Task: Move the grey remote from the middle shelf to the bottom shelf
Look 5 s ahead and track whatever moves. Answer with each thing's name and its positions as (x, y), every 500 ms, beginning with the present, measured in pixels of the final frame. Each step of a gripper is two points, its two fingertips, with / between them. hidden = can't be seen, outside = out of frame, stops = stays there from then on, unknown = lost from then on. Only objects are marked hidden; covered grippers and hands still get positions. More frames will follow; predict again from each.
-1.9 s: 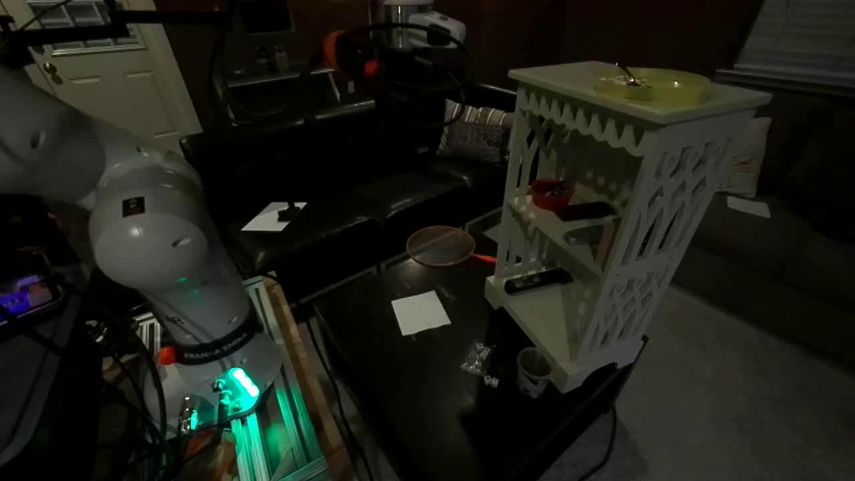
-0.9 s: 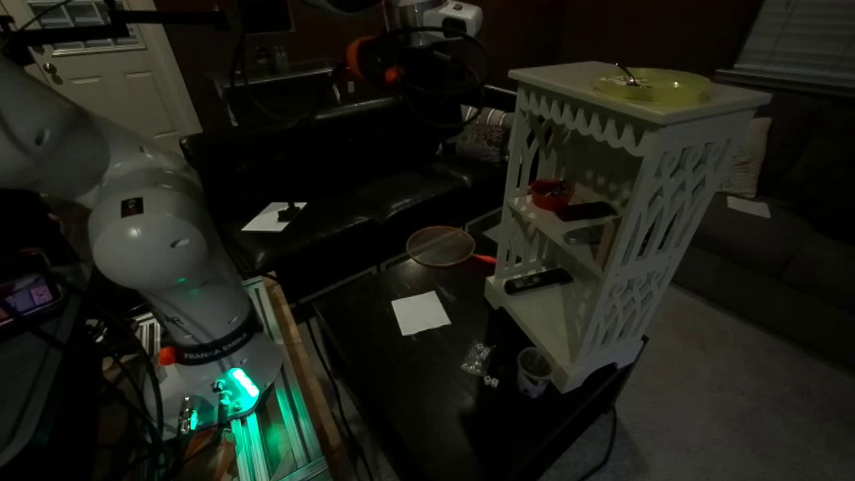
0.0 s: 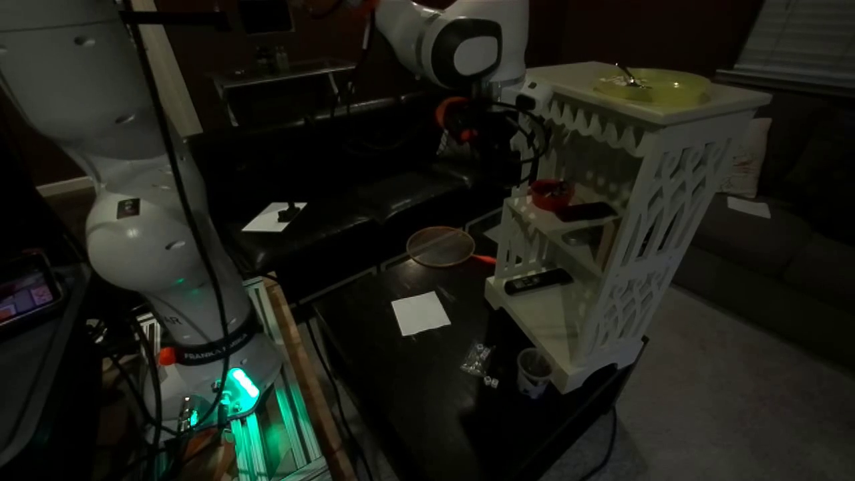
gripper: (508, 195)/(491, 175) (541, 198)/(521, 179) (577, 214)/(560, 195) (577, 213)/(561, 193) (591, 214)/(572, 195) (597, 219)/(576, 201) (593, 230)/(571, 212) (585, 236)/(564, 217) (588, 241)/(571, 223) (599, 240)/(589, 229) (595, 247)/(578, 230)

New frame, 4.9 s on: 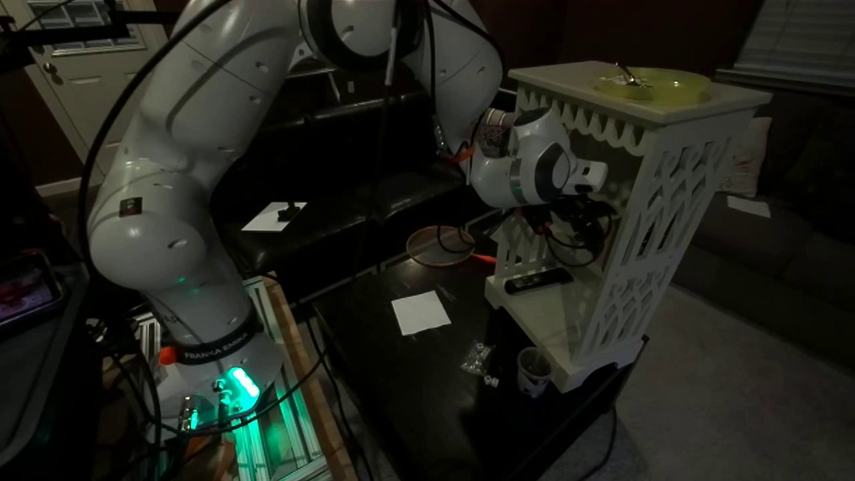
grey remote: (585, 235) (586, 234) (559, 229) (501, 238) (468, 261) (485, 270) (497, 278) (485, 298) (496, 301) (519, 297) (539, 295)
gripper: (597, 246)/(580, 230) (593, 245)/(582, 234) (551, 233)/(541, 224) (489, 254)/(479, 244) (434, 272)/(424, 262) (473, 261)/(464, 251) (470, 270)/(461, 259) (471, 291)/(463, 280) (497, 303)/(491, 293) (524, 300)/(518, 291) (540, 301)/(532, 292)

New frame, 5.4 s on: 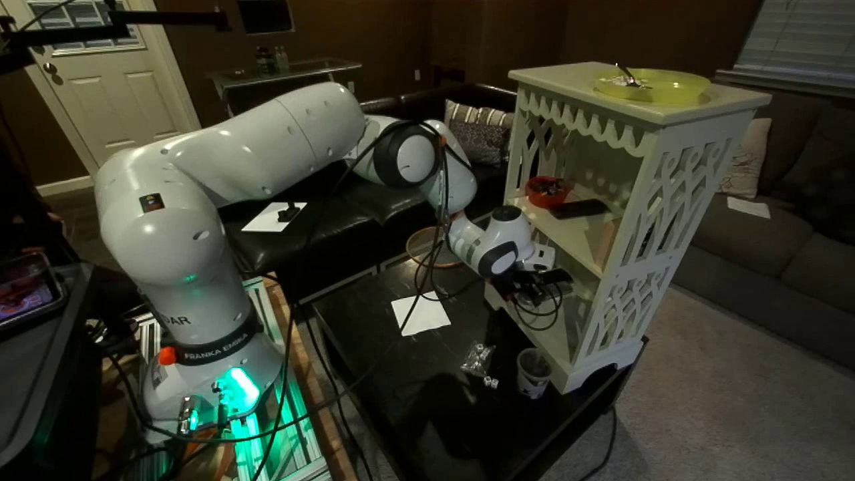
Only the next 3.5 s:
gripper: (539, 303)/(530, 294) (528, 304)/(520, 296) (524, 307)/(516, 298) (522, 309)/(513, 298) (525, 310)/(510, 292) (508, 309)/(496, 290) (478, 322)/(468, 303) (441, 329)/(432, 310)

